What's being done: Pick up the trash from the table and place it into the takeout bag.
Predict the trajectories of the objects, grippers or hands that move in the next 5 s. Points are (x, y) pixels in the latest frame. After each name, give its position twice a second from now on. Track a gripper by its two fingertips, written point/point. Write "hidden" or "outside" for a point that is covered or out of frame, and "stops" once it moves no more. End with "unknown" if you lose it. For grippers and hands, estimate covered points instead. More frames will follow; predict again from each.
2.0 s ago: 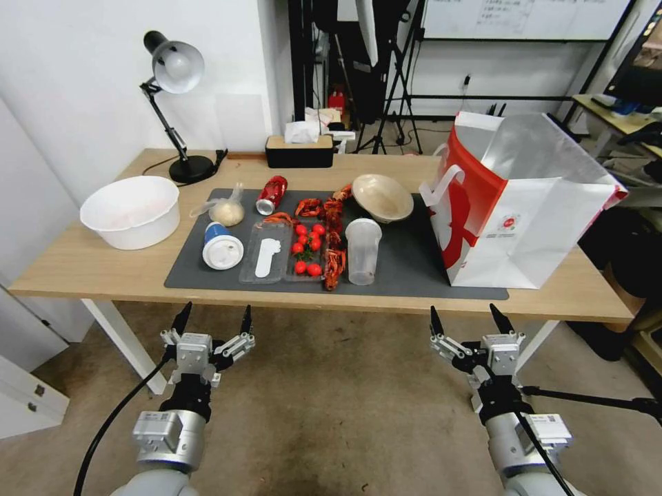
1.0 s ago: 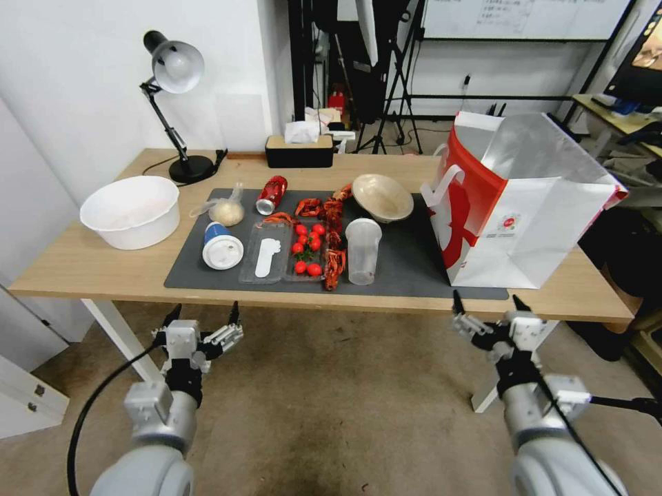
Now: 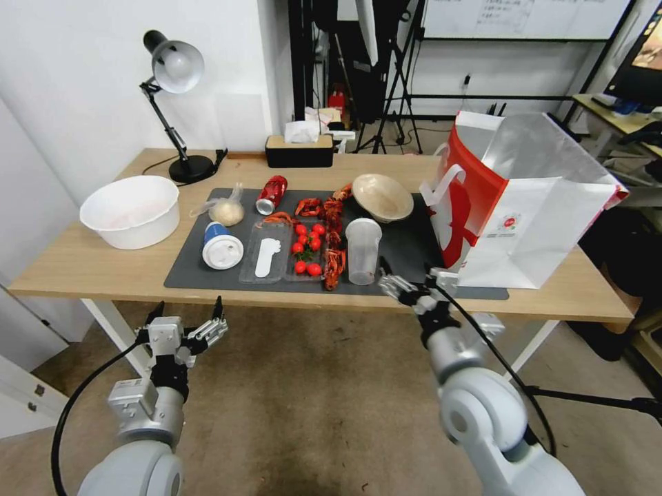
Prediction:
clear plastic cup: (363, 250) (363, 250) (363, 250) (370, 240) (421, 167) hidden hidden hidden hidden hidden hidden
robot's left gripper: (166, 302)/(220, 297) (159, 302)/(214, 296) (154, 301)/(209, 295) (154, 303)/(210, 296) (156, 302)/(211, 296) (161, 302)/(216, 297) (159, 303)/(215, 299) (160, 303)/(216, 299) (157, 301)/(213, 295) stops
robot's right gripper: (424, 262)/(382, 255) (390, 264)/(349, 255) (379, 264)/(346, 257) (374, 263)/(355, 259) (411, 189)/(391, 184) (535, 119)/(513, 109) (542, 150)/(511, 135) (558, 138)/(513, 112) (498, 142)/(447, 141) (468, 240)/(415, 252) (469, 304)/(419, 309)

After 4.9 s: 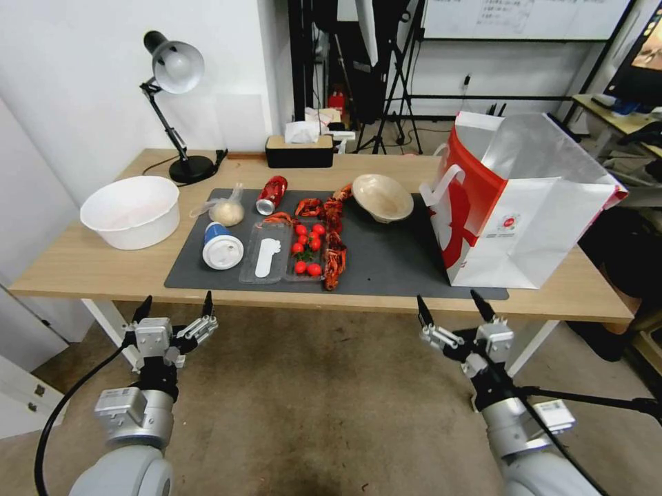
beige paper bowl: (383, 197) (383, 197) (383, 197) (383, 197) (383, 197) (383, 197) (383, 197) (383, 197) (387, 197) (387, 184) (373, 154)
robot's right gripper: (471, 295)/(421, 300) (461, 318)/(412, 323) (453, 300)/(404, 302) (421, 244)/(374, 255) (406, 192)/(366, 213) (396, 196)/(363, 223) (396, 196)/(367, 222) (388, 199)/(367, 218) (380, 206)/(374, 211) (377, 204)/(377, 205) (357, 155)/(357, 155)

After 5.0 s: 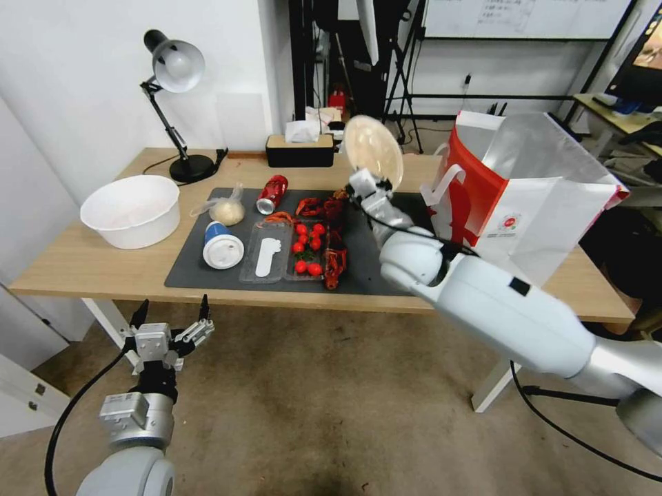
beige paper bowl: (373, 154) (459, 73) (542, 95) (524, 147) hidden hidden hidden hidden hidden hidden hidden
robot's left gripper: (151, 300)/(207, 296) (159, 301)/(214, 298) (172, 302)/(226, 300) (173, 302)/(228, 301) (175, 304)/(230, 303) (173, 305)/(228, 304) (172, 305)/(226, 305) (173, 307)/(226, 307) (173, 306)/(227, 307) (176, 292)/(228, 293) (199, 257)/(244, 256)
robot's right gripper: (357, 155)/(357, 155) (457, 71)/(457, 71) (525, 117)/(524, 117) (543, 130)/(517, 136) (533, 96)/(474, 107) (489, 176)/(432, 183) (485, 263)/(429, 268) (485, 314)/(432, 314) (485, 318)/(432, 317) (486, 315)/(433, 314) (487, 309)/(433, 307)

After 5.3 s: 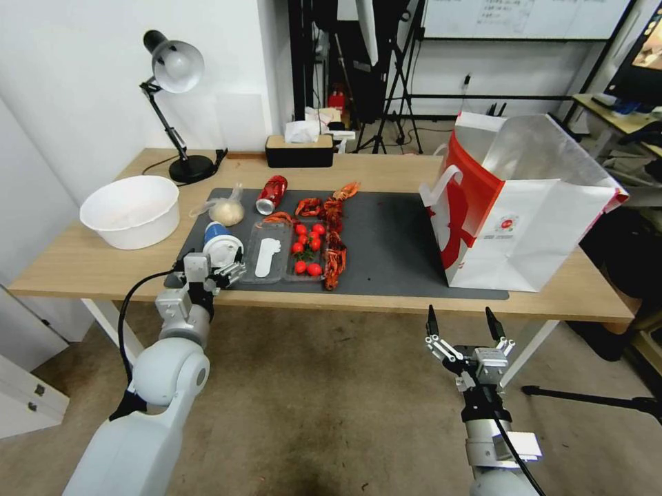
blue paper cup with white lid: (221, 245) (221, 245) (221, 245) (217, 244) (227, 223) (285, 167) (378, 131) (493, 109) (523, 125) hidden hidden
robot's left gripper: (196, 249)/(241, 247) (204, 246)/(248, 244) (202, 244)/(245, 243) (203, 244)/(241, 243) (206, 237)/(234, 237) (263, 155)/(292, 165) (393, 112)/(421, 128) (496, 108)/(527, 126) (518, 122)/(550, 141) (499, 116)/(546, 144) (395, 77)/(442, 91)
robot's right gripper: (486, 307)/(432, 305) (486, 306)/(432, 304) (483, 305)/(431, 303) (482, 305)/(431, 303) (480, 305)/(430, 303) (484, 302)/(434, 300) (489, 297)/(439, 295) stops

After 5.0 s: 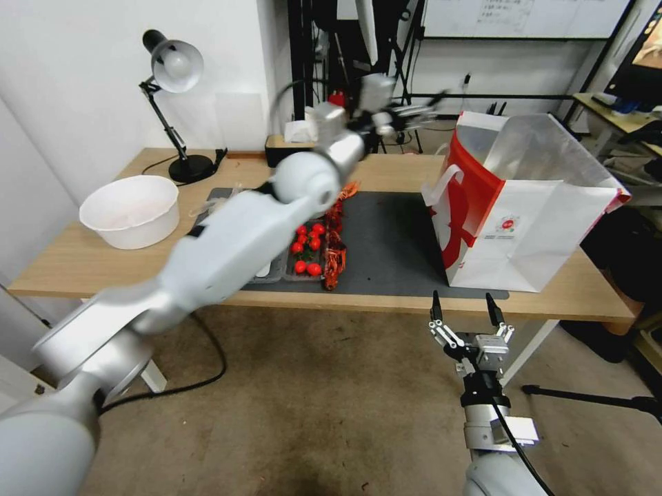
robot's left gripper: (395, 77)/(442, 91) (275, 117)/(319, 130) (213, 178)/(261, 185) (162, 228)/(211, 229) (147, 275)/(198, 274) (151, 287)/(201, 287) (164, 270)/(213, 274) (193, 228)/(237, 235) (201, 206)/(240, 210) (212, 209)/(248, 211) (207, 210)/(241, 212)
robot's right gripper: (487, 294)/(437, 292) (490, 301)/(435, 299) (492, 308)/(436, 305) (491, 311)/(435, 307) (491, 313)/(436, 310) (491, 315)/(436, 311) (491, 315)/(436, 311) (492, 314)/(436, 310) stops

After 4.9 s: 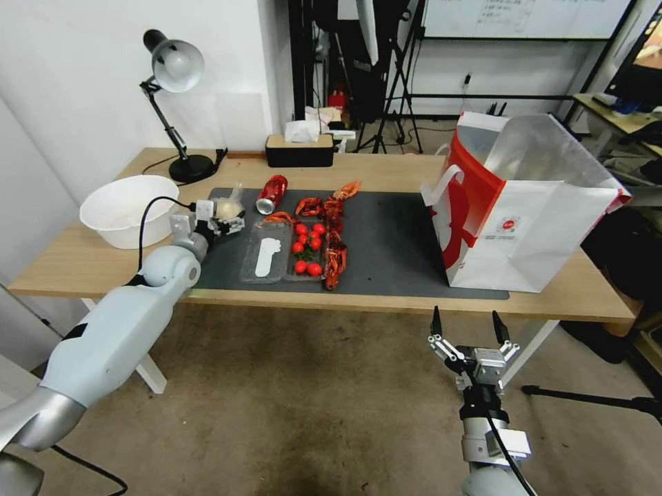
bun in plastic bag: (225, 210) (225, 208) (229, 205) (260, 163) (373, 113) (494, 109) hidden hidden hidden hidden hidden
robot's left gripper: (208, 209)/(244, 211) (216, 208)/(239, 209) (230, 208)/(234, 209) (240, 171)/(242, 172) (370, 114)/(371, 114) (504, 106)/(506, 107) (526, 138)/(535, 142) (505, 125)/(543, 144) (407, 72)/(454, 81) (293, 104)/(333, 109) (214, 136)/(257, 142)

